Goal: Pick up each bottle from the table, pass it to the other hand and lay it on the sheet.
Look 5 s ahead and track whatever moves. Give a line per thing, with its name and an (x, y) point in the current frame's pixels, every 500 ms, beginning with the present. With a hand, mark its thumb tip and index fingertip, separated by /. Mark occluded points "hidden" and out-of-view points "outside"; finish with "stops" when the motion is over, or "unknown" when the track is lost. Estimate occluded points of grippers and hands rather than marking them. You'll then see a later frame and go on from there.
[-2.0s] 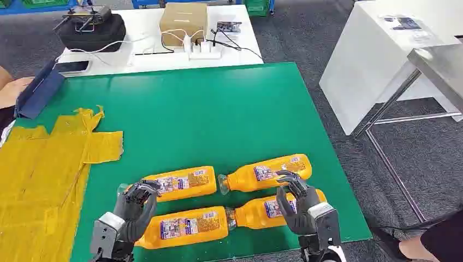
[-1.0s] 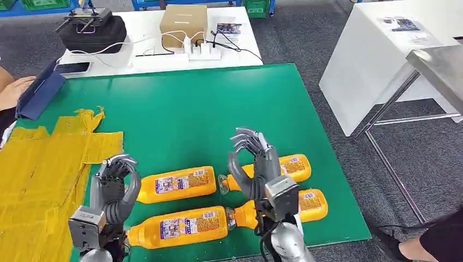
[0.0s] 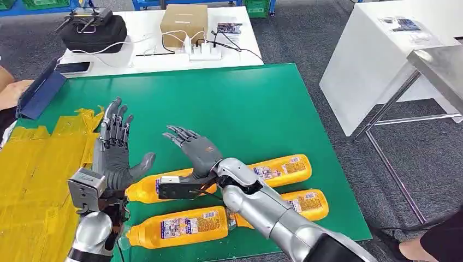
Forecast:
orange detergent bottle: (171, 185) (171, 185) (172, 185) (172, 184) (170, 183) (168, 179) (186, 151) (243, 107) (295, 87) (292, 85) (249, 102)
left robot hand: (153, 154)/(119, 99) (158, 151)/(127, 96) (168, 149)/(140, 94) (178, 148)/(153, 96) (182, 148)/(158, 97) (182, 150)/(160, 99) (182, 154)/(158, 103) (178, 160)/(152, 108) (176, 160)/(154, 111) (175, 161)/(155, 113) (176, 164)/(160, 114)
right robot hand: (177, 180)/(163, 134) (181, 186)/(169, 145) (181, 194)/(164, 159) (185, 195)/(175, 162) (190, 196)/(183, 162) (191, 194)/(186, 163) (200, 175)/(203, 141) (234, 140)/(259, 114) (261, 124)/(306, 110) (257, 126)/(304, 109) (231, 143)/(266, 117)

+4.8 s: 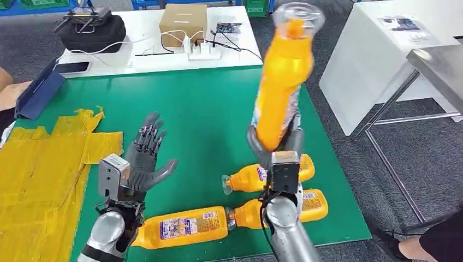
orange detergent bottle: (282, 85) (211, 121) (149, 152) (145, 154) (142, 155) (142, 155) (134, 120) (116, 117) (99, 119) (95, 132) (102, 120)
left robot hand: (176, 162)/(157, 114) (177, 166)/(163, 114) (177, 170)/(168, 116) (174, 171)/(161, 127) (172, 172)/(156, 135) (174, 172)/(158, 134) (147, 140)/(139, 100) (130, 132)/(124, 99) (115, 128)/(111, 102) (112, 141)/(107, 116) (118, 137)/(109, 106)
right robot hand: (250, 128)/(297, 109) (208, 160)/(231, 126) (172, 187)/(173, 141) (169, 188)/(170, 141) (167, 188)/(169, 142) (166, 190)/(171, 141) (164, 200)/(169, 140) (166, 217)/(157, 165) (167, 233)/(146, 188) (165, 236)/(145, 193) (164, 239)/(141, 198)

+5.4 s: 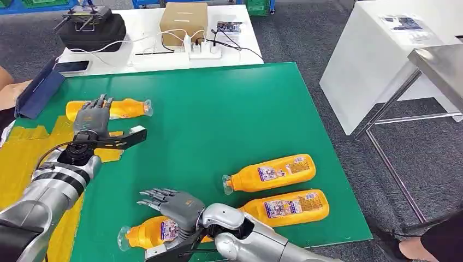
orange detergent bottle: (108, 110) (107, 111) (105, 112) (77, 56) (90, 47) (100, 50) (105, 53) stops
orange detergent bottle: (177, 228) (178, 225) (178, 222) (186, 213) (190, 204) (191, 187) (192, 176) (198, 153) (221, 130) (245, 114) (239, 117)
orange detergent bottle: (280, 209) (281, 208) (282, 207) (290, 205) stops
left robot hand: (123, 133)/(111, 98) (129, 134)/(117, 96) (134, 135)/(122, 94) (130, 138)/(112, 97) (133, 138)/(115, 97) (140, 135)/(123, 90) (141, 131)/(128, 91) (128, 121)/(99, 91) (136, 139)/(116, 105) (152, 169)/(152, 124) (157, 185)/(160, 134)
right robot hand: (163, 242)/(137, 203) (177, 244)/(150, 206) (192, 244)/(163, 208) (207, 231)/(182, 196) (208, 222)/(187, 190) (207, 206)/(193, 173) (203, 198)/(200, 164) (199, 186)/(211, 145) (213, 167)/(239, 127) (232, 151)/(266, 116) (231, 153)/(259, 117)
human hand: (32, 82)/(28, 90) (64, 94)/(60, 104) (91, 104)/(90, 118) (64, 59)/(86, 72) (88, 42)/(98, 50) (103, 42)/(110, 52) (107, 48)/(114, 58) (90, 48)/(98, 57) (44, 52)/(52, 61) (7, 61)/(16, 69) (9, 67)/(19, 75)

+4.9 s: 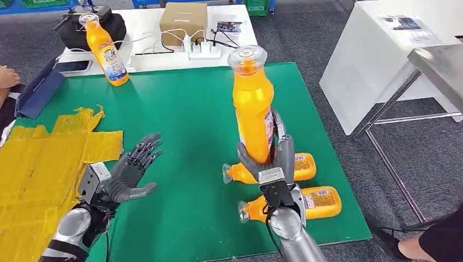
orange detergent bottle: (253, 109) (180, 151) (160, 166) (159, 168) (161, 172) (164, 176) (166, 175) (173, 176) (169, 169) (139, 142) (81, 146)
left robot hand: (156, 185)/(159, 134) (163, 186)/(163, 134) (168, 188)/(174, 133) (173, 191)/(179, 132) (178, 194)/(183, 133) (183, 197)/(186, 137) (187, 196)/(190, 153) (193, 195)/(193, 152) (188, 188)/(184, 146) (155, 158)/(137, 123) (107, 156)/(104, 128)
right robot hand: (240, 145)/(273, 111) (194, 183)/(202, 141) (178, 197)/(181, 153) (176, 201)/(178, 156) (176, 204)/(181, 159) (178, 206)/(185, 160) (180, 206)/(188, 159) (182, 211)/(196, 154) (190, 204)/(207, 147) (205, 185)/(233, 131) (228, 168)/(263, 114)

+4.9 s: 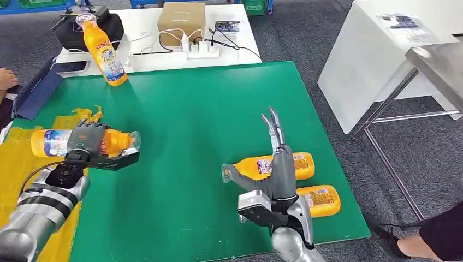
orange detergent bottle: (84, 143) (72, 155) (71, 156) (71, 146) (70, 113) (70, 81) (74, 62) (86, 64) (98, 66) (103, 67) (103, 67)
orange detergent bottle: (271, 169) (271, 169) (271, 169) (272, 168) (273, 166) (274, 163) (278, 154) (288, 135) (298, 116) (259, 124) (187, 148)
orange detergent bottle: (292, 204) (292, 204) (292, 204) (293, 205) (295, 207) (297, 209) (298, 211) (300, 211) stops
left robot hand: (109, 153)/(105, 125) (101, 164)/(98, 137) (107, 163)/(97, 128) (120, 157)/(98, 115) (130, 154)/(98, 103) (140, 151)/(97, 91) (150, 153)/(105, 87) (161, 162)/(126, 96) (172, 171)/(147, 104) (184, 176)/(167, 109) (196, 179)/(186, 111)
right robot hand: (226, 169)/(262, 114) (236, 164)/(265, 114) (248, 168)/(271, 119) (258, 175)/(273, 128) (267, 176)/(280, 134) (277, 178)/(287, 140) (283, 174)/(296, 140) (285, 162)/(310, 131) (286, 150)/(324, 122) (255, 160)/(285, 127) (202, 185)/(213, 141)
human hand: (8, 69)/(17, 78) (9, 69)/(19, 78) (10, 68)/(19, 76) (18, 66)/(26, 74) (38, 65)/(47, 74) (59, 64)/(68, 73) (71, 64)/(81, 73) outside outside outside outside

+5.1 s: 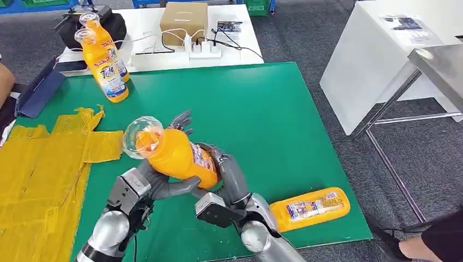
orange detergent bottle: (173, 153) (177, 157) (179, 159) (163, 154) (93, 149) (73, 161) (76, 157) stops
orange detergent bottle: (302, 210) (302, 210) (302, 210) (302, 210) (302, 209) (302, 207) (307, 205) (310, 204) (309, 202) (307, 200) (299, 194)
left robot hand: (199, 179)/(190, 111) (198, 178)/(190, 115) (199, 180)/(192, 138) (187, 172)/(180, 133) (124, 156)/(121, 131) (105, 167)/(101, 140) (115, 167)/(107, 136) (125, 169)/(114, 133) (134, 171)/(123, 133) (142, 169)/(133, 129) (153, 169)/(150, 125)
right robot hand: (192, 190)/(198, 144) (187, 193)/(200, 151) (186, 196)/(202, 155) (186, 202)/(200, 144) (216, 210)/(217, 159) (248, 226)/(243, 178) (274, 232)/(269, 184) (301, 233)/(297, 185) (321, 226)/(322, 180) (324, 219)/(328, 178) (311, 211)/(313, 168)

